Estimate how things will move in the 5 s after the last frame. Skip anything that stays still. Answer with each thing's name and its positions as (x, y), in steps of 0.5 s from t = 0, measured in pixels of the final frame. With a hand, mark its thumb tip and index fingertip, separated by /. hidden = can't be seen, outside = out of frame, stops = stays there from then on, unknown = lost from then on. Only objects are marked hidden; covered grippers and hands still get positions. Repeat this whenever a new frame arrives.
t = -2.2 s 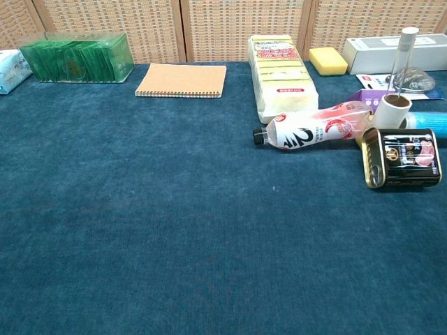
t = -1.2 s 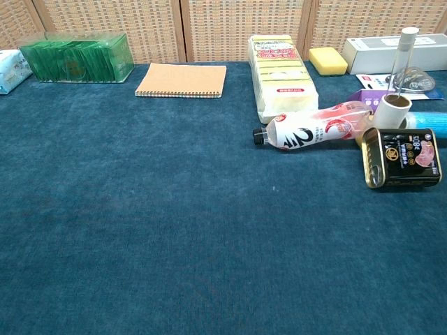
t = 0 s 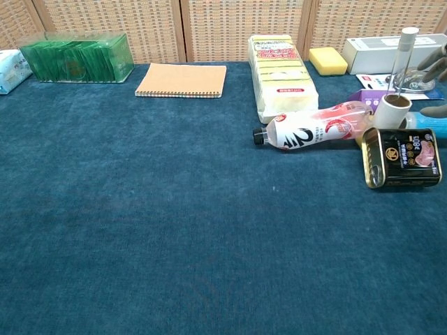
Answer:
glass test tube with white stopper: (397, 82) (397, 82) (397, 82) (397, 82) (399, 83) (403, 85) (408, 86) (404, 76) (407, 59) (415, 49) (432, 46)
right robot hand: (421, 112)/(418, 68) (400, 107)/(397, 65) (390, 104)/(389, 69) (387, 102)/(389, 75) (383, 101)/(386, 78) (383, 96)/(389, 79) (381, 89)/(390, 75) (377, 77)/(388, 63) (380, 55)/(395, 41) (387, 35)/(406, 21) (397, 23)/(423, 9)

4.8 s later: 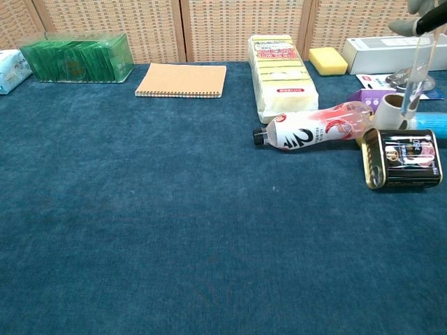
glass test tube with white stopper: (424, 47) (444, 45) hidden hidden hidden hidden hidden hidden (446, 70) (413, 44) (406, 31)
right robot hand: (390, 26)/(411, 12) (409, 18)/(440, 4) outside outside outside outside outside (399, 124)/(438, 103) (404, 24)/(443, 17) (373, 3)/(407, 0) (366, 4)/(398, 0)

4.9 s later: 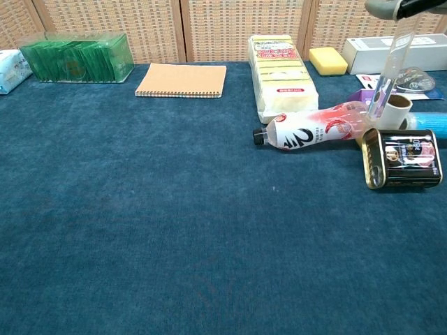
glass test tube with white stopper: (404, 36) (415, 10) (420, 8) (432, 13) (431, 24) (427, 33) (428, 39) (422, 52) (415, 60) (412, 68) (410, 77)
right robot hand: (366, 4)/(398, 0) outside outside outside (396, 3)/(419, 0) (396, 6)/(420, 0) (398, 11)/(423, 4) (392, 30)/(419, 24) (382, 45)/(409, 39) (379, 58)/(405, 52) (376, 73)/(401, 66)
left robot hand: outside outside outside (0, 195)/(7, 172) (0, 196)/(8, 173) (0, 198)/(10, 175) (0, 203)/(12, 180) (0, 204)/(11, 181) stops

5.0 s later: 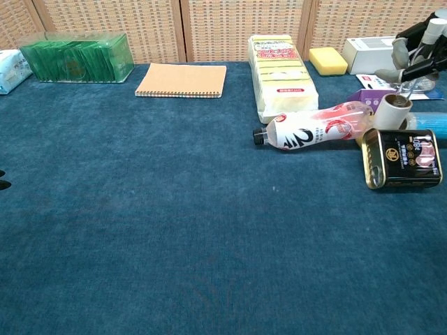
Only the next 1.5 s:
glass test tube with white stopper: (410, 77) (411, 82) (399, 80) (398, 80)
right robot hand: (376, 73)/(401, 66) (379, 77)/(391, 66) (381, 80)/(382, 61) (400, 77)/(404, 35)
left robot hand: (0, 207)/(10, 184) (0, 208)/(12, 185) (0, 207)/(14, 184) (0, 198)/(10, 175)

